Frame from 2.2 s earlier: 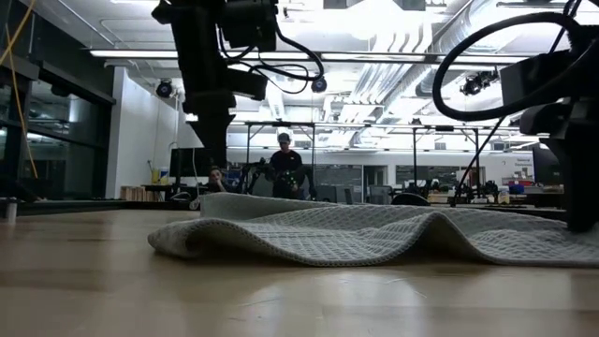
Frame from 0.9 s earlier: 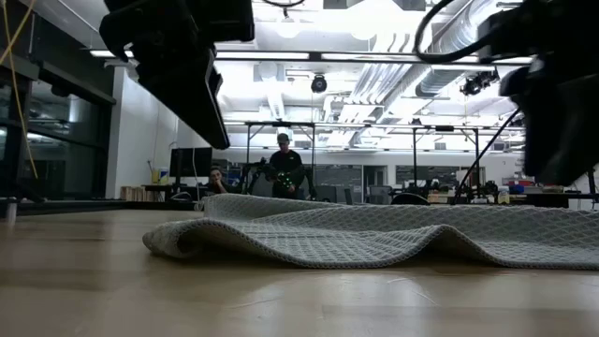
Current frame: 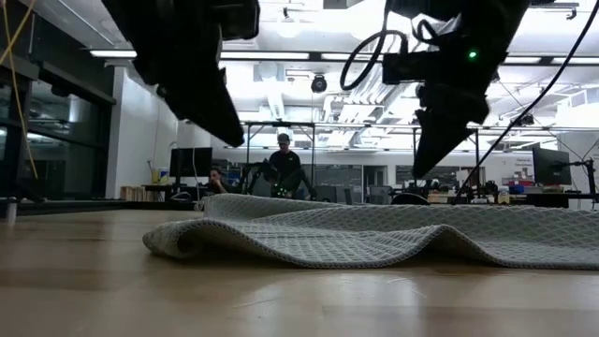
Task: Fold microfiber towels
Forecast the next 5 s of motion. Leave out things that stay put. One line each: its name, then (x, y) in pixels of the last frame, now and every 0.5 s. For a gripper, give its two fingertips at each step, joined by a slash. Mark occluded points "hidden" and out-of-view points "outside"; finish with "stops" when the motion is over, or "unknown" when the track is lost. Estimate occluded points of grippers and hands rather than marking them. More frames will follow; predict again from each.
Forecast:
light grey waffle-weave towel: (382, 235) (382, 235) (382, 235) (376, 237) (363, 242) (350, 245) (337, 247) stops
robot's left gripper: (244, 122)/(243, 114) (226, 152)/(226, 151) (220, 179)/(220, 179) (207, 221)/(207, 221) (178, 225)/(178, 225) (120, 235)/(120, 235) (131, 202)/(131, 202) (143, 127)/(143, 127) (159, 123)/(159, 123) outside (130, 87)/(130, 87)
robot's right gripper: (417, 174)/(418, 168) (402, 178)/(402, 177) (391, 199)/(391, 199) (386, 202)/(386, 202) (384, 224)/(384, 224) (387, 223)/(387, 223) (380, 211)/(380, 211) (376, 155)/(376, 155) (409, 138)/(409, 138) (476, 127)/(476, 127) (434, 127)/(434, 127)

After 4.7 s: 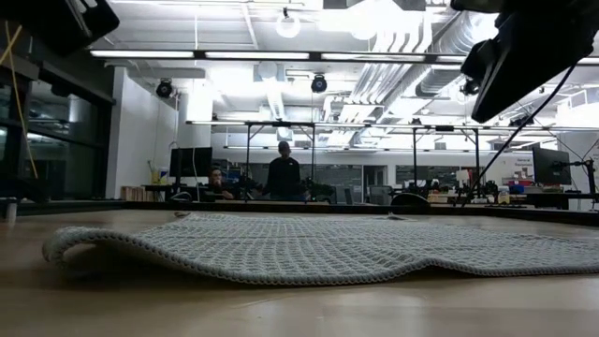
robot's left gripper: (84, 1)/(84, 1) (139, 88)/(139, 88) (150, 85)/(150, 85) (174, 142)/(174, 142) (183, 163)/(183, 163) (193, 160)/(193, 159) (195, 187)/(200, 184) (194, 194)/(199, 191) stops
robot's right gripper: (477, 118)/(477, 118) (430, 148)/(430, 148) (401, 158)/(401, 158) (399, 165)/(399, 165) (396, 181)/(396, 181) (399, 195)/(401, 196) (395, 191)/(397, 193) (399, 213)/(402, 215) (392, 210)/(395, 213) stops

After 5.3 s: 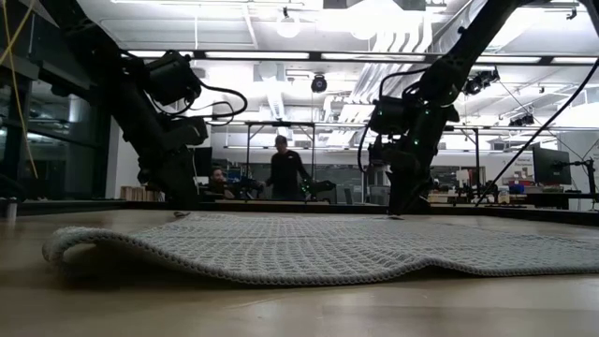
light grey waffle-weave towel: (337, 247) (337, 247) (337, 247) (337, 247) (337, 246) (339, 245) (338, 244) (336, 239) (334, 232) (332, 225) (332, 222)
robot's left gripper: (195, 194)/(200, 190) (195, 194)/(200, 190) (195, 194)/(199, 190) (192, 194)/(196, 193) (193, 206)/(197, 203) (197, 210)/(200, 209) (203, 196)/(203, 196) (197, 181)/(197, 181) (195, 176)/(195, 176) (214, 155)/(214, 155) (212, 164)/(212, 164)
robot's right gripper: (393, 219)/(395, 220) (392, 222)/(392, 222) (392, 222)/(392, 222) (392, 222)/(392, 222) (391, 222)/(391, 222) (389, 221)/(389, 221) (390, 219)/(390, 219) (390, 199)/(390, 199) (388, 194)/(388, 194) (402, 191)/(402, 191) (409, 181)/(409, 181)

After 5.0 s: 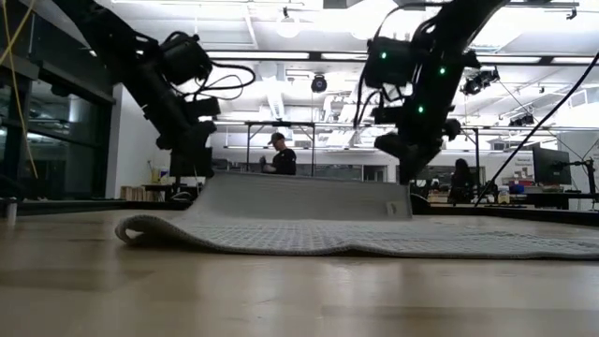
light grey waffle-weave towel: (332, 222) (337, 218) (342, 215) (338, 208) (335, 202) (336, 200) (337, 198) (338, 201) (339, 205) (343, 212) (346, 221)
robot's left gripper: (212, 164)/(212, 164) (220, 169)/(220, 169) (227, 158)/(227, 158) (232, 132)/(232, 132) (223, 138)/(223, 138) (210, 129)/(210, 129) (204, 123)/(204, 123) (197, 151)/(197, 151) (186, 155)/(186, 155) (184, 157)/(184, 157) (176, 166)/(176, 166)
robot's right gripper: (409, 181)/(409, 181) (413, 159)/(413, 159) (414, 155)/(414, 155) (412, 132)/(413, 132) (424, 136)/(424, 136) (429, 126)/(429, 126) (453, 145)/(453, 145) (463, 142)/(463, 142) (474, 141)/(474, 141) (491, 155)/(491, 155) (502, 160)/(502, 160)

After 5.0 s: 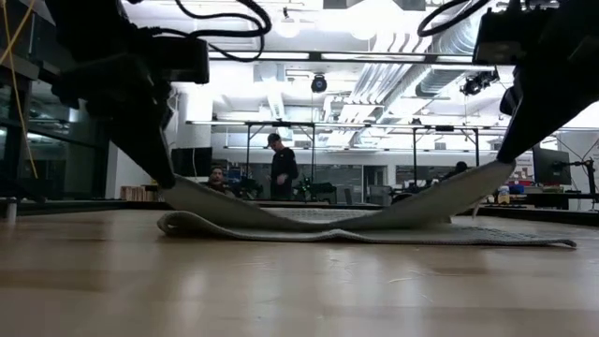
robot's left gripper: (176, 166)/(176, 166) (173, 170)/(173, 170) (166, 170)/(166, 170) (164, 170)/(164, 170) (159, 150)/(159, 150) (154, 149)/(154, 149) (146, 146)/(146, 146) (138, 164)/(138, 164) (140, 175)/(131, 173) (147, 174)/(135, 172) (146, 175)/(129, 174)
robot's right gripper: (502, 160)/(502, 160) (512, 192)/(512, 192) (524, 195)/(524, 195) (530, 192)/(530, 192) (529, 192)/(529, 192) (545, 190)/(545, 190) (549, 189)/(549, 189) (568, 194)/(568, 194) (565, 190)/(564, 190) (574, 188)/(560, 193) (580, 186)/(555, 195)

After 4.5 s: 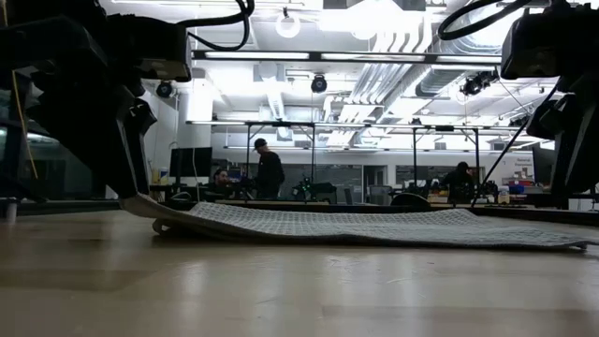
robot's left gripper: (147, 174)/(135, 172) (146, 175)/(129, 174) (126, 180)/(103, 188) (147, 173)/(132, 180) (173, 177)/(171, 186) (215, 156)/(216, 154) (226, 161)/(224, 152) (219, 177)/(216, 165) (218, 180)/(214, 167) (214, 196)/(208, 181) (220, 193)/(214, 178)
robot's right gripper: (574, 188)/(560, 193) (580, 186)/(555, 195) (578, 187)/(552, 194) (499, 164)/(490, 166) (471, 188)/(474, 186) (444, 198)/(445, 195) (428, 193)/(430, 198) (430, 194)/(432, 199) (443, 197)/(444, 202) (449, 197)/(450, 203) (441, 194)/(441, 201)

